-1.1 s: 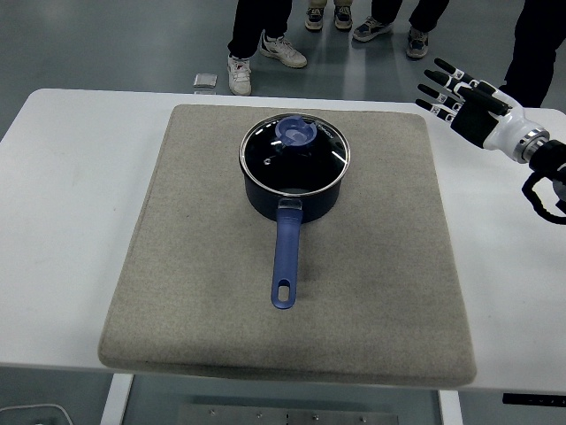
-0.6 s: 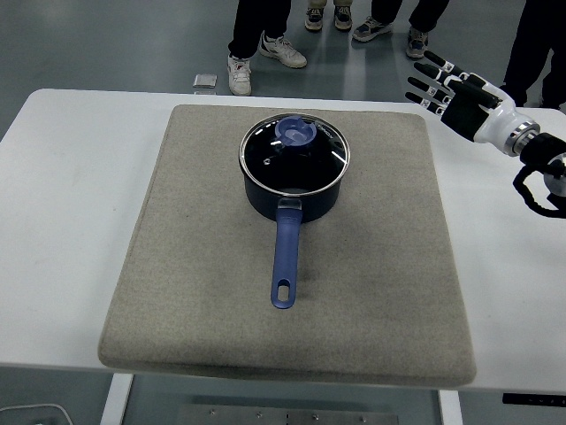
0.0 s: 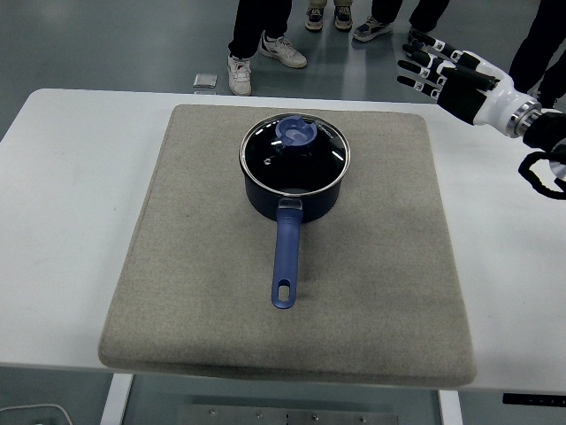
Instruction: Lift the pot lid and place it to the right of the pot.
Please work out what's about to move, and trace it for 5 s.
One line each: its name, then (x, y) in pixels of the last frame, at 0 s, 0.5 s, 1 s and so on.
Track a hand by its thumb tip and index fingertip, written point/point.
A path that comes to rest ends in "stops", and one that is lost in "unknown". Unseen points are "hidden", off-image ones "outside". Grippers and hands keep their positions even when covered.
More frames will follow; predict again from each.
glass lid with blue knob: (294, 154) (294, 154) (294, 154) (294, 154) (294, 154) (295, 154) (295, 154) (295, 155) (295, 152) (302, 143) (340, 128)
white and black robot hand: (441, 71)/(411, 32) (399, 68)/(368, 21) (340, 77)/(318, 24) (317, 118)/(288, 61) (312, 142)/(266, 99) (311, 151)/(261, 113) (312, 152)/(269, 121) (311, 149)/(273, 122) (310, 146)/(272, 119) (317, 137)/(279, 112) (352, 123)/(318, 98)

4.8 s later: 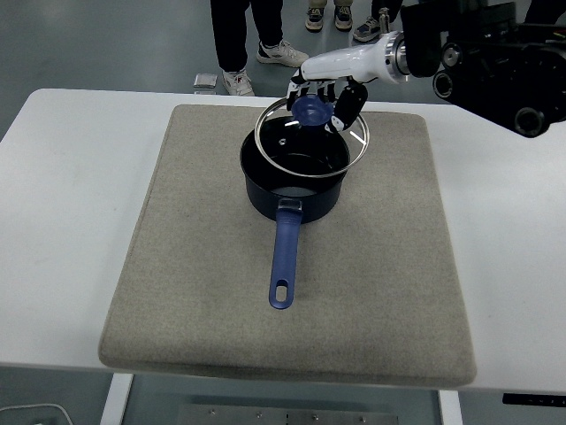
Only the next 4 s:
glass lid with blue knob: (311, 135) (377, 119) (393, 138) (402, 155) (399, 167) (396, 173) stops
white and black robot hand: (326, 129)/(288, 106) (386, 115)/(357, 88) (402, 135)/(376, 109) (409, 152)/(387, 126) (405, 164)/(384, 138) (387, 155)/(367, 108) (366, 102)/(361, 56) (380, 77)/(381, 35) (417, 62)/(399, 32)

